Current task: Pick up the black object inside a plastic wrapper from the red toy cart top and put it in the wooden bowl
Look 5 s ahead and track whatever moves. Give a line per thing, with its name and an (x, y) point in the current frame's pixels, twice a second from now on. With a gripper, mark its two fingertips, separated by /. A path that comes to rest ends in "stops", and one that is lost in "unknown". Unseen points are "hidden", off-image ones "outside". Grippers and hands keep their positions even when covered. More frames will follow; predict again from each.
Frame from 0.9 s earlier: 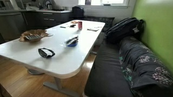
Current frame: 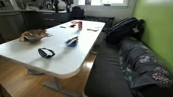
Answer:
black object in clear plastic wrapper: (71, 41) (71, 41) (71, 41) (71, 41) (65, 30) (59, 18) (55, 12) (52, 15) (47, 20) (44, 24) (39, 26)
gripper: (68, 13)/(57, 13) (73, 34)/(63, 32) (73, 40)/(65, 38) (71, 40)/(69, 40) (72, 36)/(72, 36) (63, 14)/(63, 14) (55, 12)/(55, 12) (52, 15)/(52, 15) (45, 22)/(45, 22) (44, 23)/(44, 23) (40, 26)/(40, 26)

